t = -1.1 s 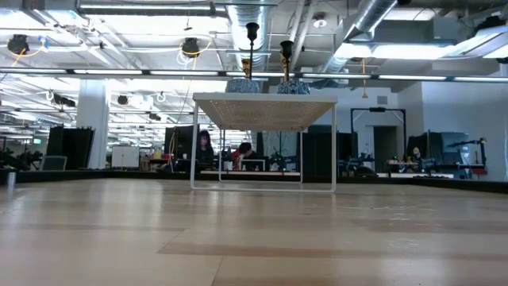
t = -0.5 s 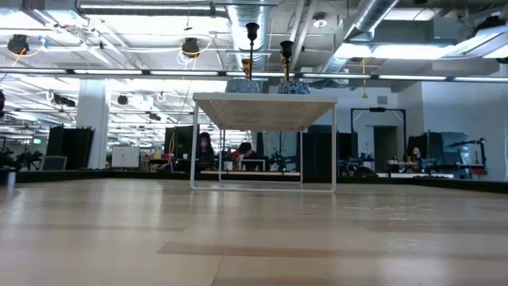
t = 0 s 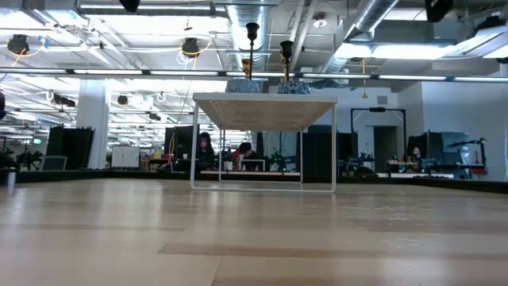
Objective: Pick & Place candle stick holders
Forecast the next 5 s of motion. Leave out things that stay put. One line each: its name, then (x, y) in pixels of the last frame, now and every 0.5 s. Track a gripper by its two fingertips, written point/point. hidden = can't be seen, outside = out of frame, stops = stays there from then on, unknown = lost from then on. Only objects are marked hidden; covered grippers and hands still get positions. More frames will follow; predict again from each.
left gripper: outside outside outside (142, 41)/(142, 45) (145, 72)/(145, 76) (146, 78)/(146, 82) (145, 88)/(145, 92) stops
right gripper: outside outside outside outside (384, 24)/(384, 29) (385, 66)/(385, 71) (395, 82)/(395, 86) stops

